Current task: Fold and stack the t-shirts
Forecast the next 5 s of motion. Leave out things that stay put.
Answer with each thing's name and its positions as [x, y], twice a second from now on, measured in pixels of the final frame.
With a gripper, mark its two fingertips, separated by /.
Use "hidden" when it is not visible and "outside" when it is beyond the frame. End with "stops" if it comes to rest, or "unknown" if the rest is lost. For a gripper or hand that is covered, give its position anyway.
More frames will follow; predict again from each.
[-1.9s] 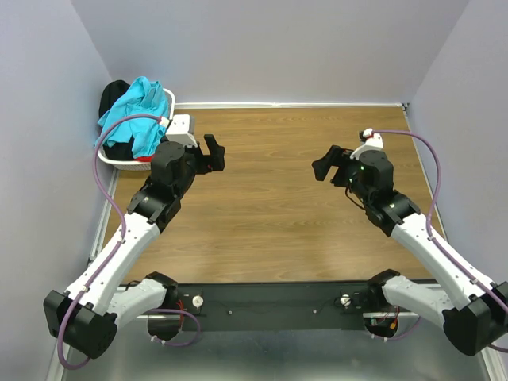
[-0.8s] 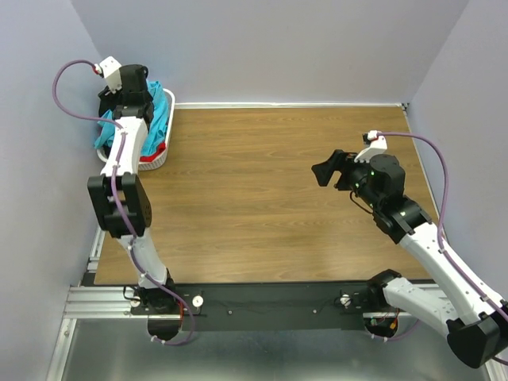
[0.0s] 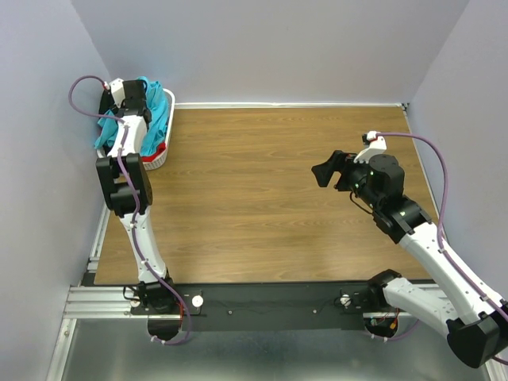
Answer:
turquoise t-shirt: [136, 117] [136, 117] [136, 115] [195, 108] [267, 161] [291, 189] [291, 189] [291, 189] [293, 187] [296, 176] [299, 161]
robot's left gripper: [127, 128]/[137, 121] [135, 124]/[135, 124] [125, 88]/[125, 88] [173, 56]/[173, 56] [245, 127]/[261, 124] [232, 170]/[239, 167] [259, 188]/[266, 187] [261, 191]/[267, 190] [259, 188]/[259, 188] [223, 165]/[223, 165] [189, 142]/[189, 142]
robot's right gripper: [313, 167]/[338, 168] [313, 167]/[338, 168] [313, 168]/[337, 168] [312, 164]/[337, 164] [308, 168]/[332, 167] [274, 210]/[296, 205] [276, 215]/[289, 212] [271, 214]/[284, 211] [284, 205]/[284, 205] [316, 169]/[316, 169] [354, 136]/[354, 136]

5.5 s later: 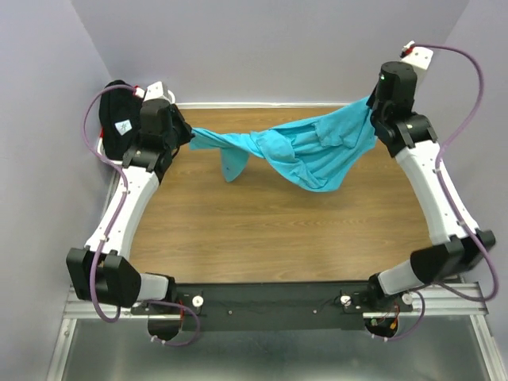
turquoise t-shirt: [302, 146] [329, 171] [350, 191] [350, 191] [350, 191] [350, 191] [338, 182] [300, 169] [291, 166] stops
robot's left gripper: [188, 126]/[188, 126] [183, 173]/[193, 167] [222, 164]/[235, 160] [270, 174]/[280, 170] [279, 182]/[289, 177] [279, 185]/[285, 182] [261, 173]/[261, 173] [217, 144]/[217, 144] [215, 155]/[215, 155] stops
robot's right gripper: [383, 90]/[383, 90] [405, 97]/[405, 97] [376, 115]/[376, 115] [371, 120]/[371, 120] [371, 120]/[371, 120] [371, 120]/[371, 120] [370, 120]/[370, 120] [341, 119]/[362, 125] [343, 166]/[358, 172] [324, 187]/[335, 193] [321, 190]/[329, 195]

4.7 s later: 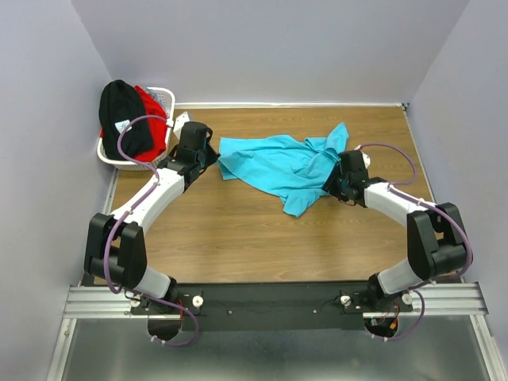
turquoise t-shirt: [291, 166] [291, 166] [281, 156] [311, 140] [278, 131] [268, 119] [272, 133] [275, 166] stops
robot's left gripper: [214, 153]/[214, 153] [213, 153]/[213, 153] [199, 139]/[199, 139] [153, 96]/[153, 96] [177, 70]/[177, 70] [150, 24]/[150, 24] [186, 156]/[186, 156] [188, 177]/[188, 177] [185, 179]/[185, 179] [186, 187]/[186, 187] [184, 193]/[184, 193]
robot's right gripper: [323, 187]/[333, 193] [325, 193]/[326, 194] [354, 135]/[354, 135] [409, 92]/[409, 92] [356, 76]/[356, 76] [358, 35]/[358, 35] [333, 161]/[342, 165] [330, 190]/[349, 200] [314, 223]/[331, 231] [317, 242]/[332, 250] [324, 244]/[324, 244]

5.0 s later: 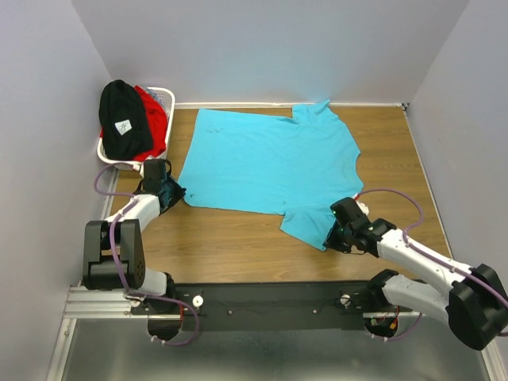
robot's left gripper: [184, 193]/[184, 193] [179, 201]/[179, 201] [181, 184]/[181, 184] [190, 166]/[190, 166] [192, 163]/[192, 163] [192, 154]/[192, 154] [190, 152]/[190, 152] [190, 150]/[190, 150] [192, 149]/[192, 149] [186, 153]/[194, 146] [205, 170]/[212, 164]
robot's right gripper: [325, 244]/[325, 244] [328, 251]/[328, 251] [327, 215]/[327, 215] [329, 187]/[329, 187] [337, 173]/[337, 173] [342, 170]/[342, 170] [347, 168]/[347, 168] [346, 170]/[346, 170] [346, 170]/[346, 170] [333, 158]/[353, 168] [311, 182]/[328, 188]

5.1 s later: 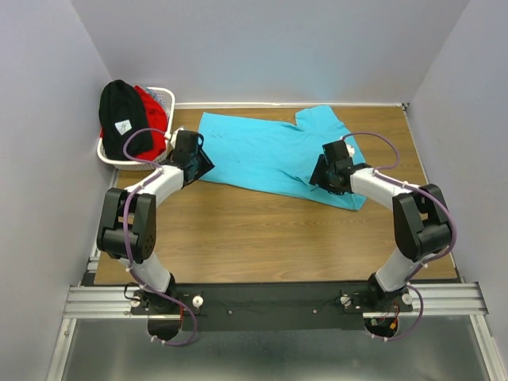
robot's left gripper: [206, 170]/[213, 164] [209, 169]/[216, 164] [210, 169]/[216, 164] [211, 169]/[217, 165] [222, 170]/[228, 167] [237, 177]/[243, 175] [241, 175]/[247, 173] [243, 175]/[248, 173] [243, 175]/[249, 173] [228, 169]/[234, 166] [215, 164]/[220, 160]
robot's right gripper: [311, 182]/[327, 188] [313, 183]/[320, 186] [314, 180]/[315, 180] [309, 163]/[309, 163] [300, 151]/[310, 154] [312, 161]/[322, 164] [311, 171]/[318, 173] [309, 164]/[310, 165] [302, 157]/[307, 158] [302, 154]/[320, 157] [319, 180]/[339, 189]

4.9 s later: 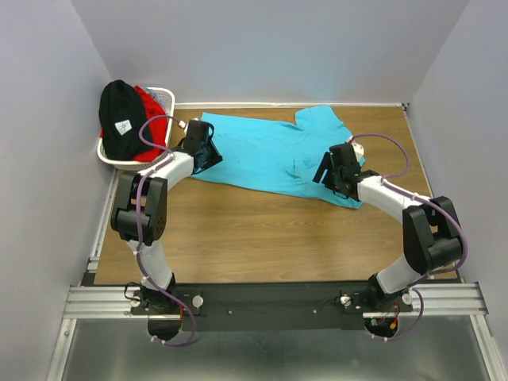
turquoise t-shirt: [276, 157] [276, 159] [276, 166] [277, 177] [277, 188] [280, 196] stops
robot's left gripper: [215, 162]/[221, 158] [208, 174]/[212, 170] [203, 190]/[207, 185] [197, 209]/[201, 205] [197, 223]/[201, 218] [194, 204]/[198, 199] [192, 161]/[198, 155] [190, 146]/[196, 142] [187, 162]/[193, 158] [188, 159]/[194, 156] [190, 158]/[194, 156]
robot's right gripper: [317, 177]/[337, 186] [324, 184]/[345, 196] [327, 191]/[348, 206] [327, 209]/[347, 226] [325, 221]/[345, 238] [337, 218]/[357, 236] [343, 205]/[363, 223] [346, 168]/[366, 184] [344, 166]/[364, 182] [342, 166]/[363, 181] [340, 168]/[360, 182]

